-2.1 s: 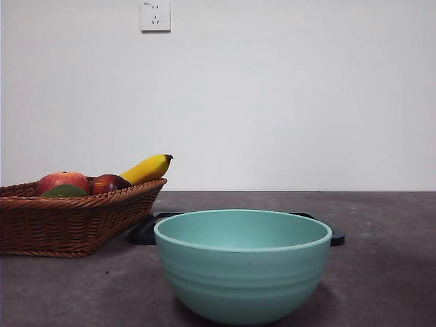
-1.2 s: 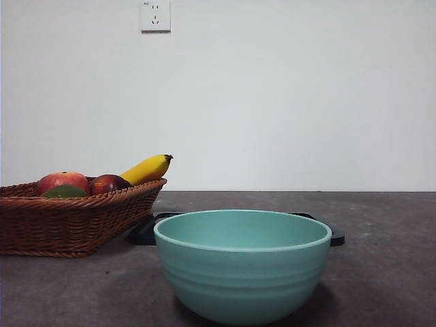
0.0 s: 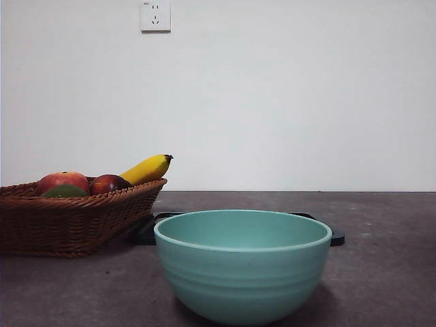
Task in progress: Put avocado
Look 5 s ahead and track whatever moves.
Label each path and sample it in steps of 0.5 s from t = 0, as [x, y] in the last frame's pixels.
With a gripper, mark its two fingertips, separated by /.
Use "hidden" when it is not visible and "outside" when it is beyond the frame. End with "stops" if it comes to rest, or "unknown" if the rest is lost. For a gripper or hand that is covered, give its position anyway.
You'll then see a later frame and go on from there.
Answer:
green avocado: [63, 202] [63, 202] [63, 202] [63, 202] [63, 202] [63, 202] [62, 202] [56, 201] [64, 152] [102, 76] [174, 103]
left gripper: outside outside outside [0, 40]/[33, 20] [15, 136]/[74, 122] [31, 183]/[89, 179] [37, 206]/[91, 204] [39, 206]/[79, 206] [49, 155]/[88, 152] [85, 80]/[128, 67] [156, 109]/[204, 92]

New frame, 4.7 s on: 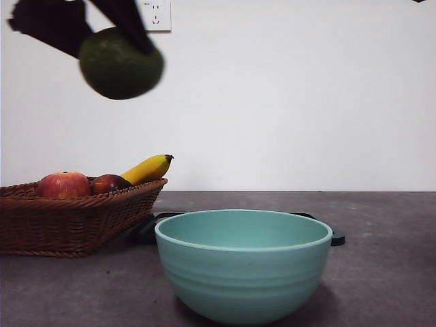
green avocado: [121, 63] [206, 130] [239, 233] [250, 258] [250, 258] [250, 258] [250, 258] [250, 258] [250, 258] [251, 256] [232, 218]
teal bowl: [243, 265] [243, 265] [243, 265] [243, 265] [243, 265] [243, 265] [243, 265] [243, 265] [243, 265] [244, 265] [227, 226]
left gripper: [104, 70]/[150, 53] [189, 134]/[238, 118] [222, 233]/[271, 235] [230, 253]/[285, 257] [217, 131]/[264, 112] [97, 80]/[137, 46] [22, 58]/[50, 7] [6, 57]/[28, 0] stops
right gripper: [385, 0]/[416, 1] [385, 0]/[416, 1] [385, 0]/[416, 1] [385, 0]/[416, 1] [384, 0]/[416, 3] [375, 0]/[408, 9] [345, 26]/[381, 60] [301, 112]/[341, 143] [263, 197]/[302, 208] [260, 228]/[279, 229] [260, 199]/[269, 199]

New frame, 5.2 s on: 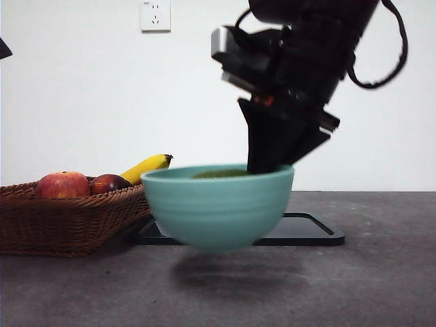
green avocado: [222, 199] [234, 136] [229, 200] stops
teal bowl: [217, 206] [235, 137] [231, 203] stops
left gripper: [10, 56]/[31, 0] [10, 56]/[31, 0] [10, 56]/[31, 0] [10, 56]/[31, 0] [13, 55]/[34, 0] [16, 53]/[36, 0] [17, 46]/[34, 2] [23, 20]/[27, 11] [23, 20]/[27, 12] outside outside
right gripper: [258, 182]/[267, 182] [268, 125]/[274, 125] [260, 192]/[265, 192] [254, 190]/[268, 191] [287, 37]/[305, 46] [358, 0]/[372, 21] [381, 0]/[393, 16] [386, 1]/[390, 7] stops

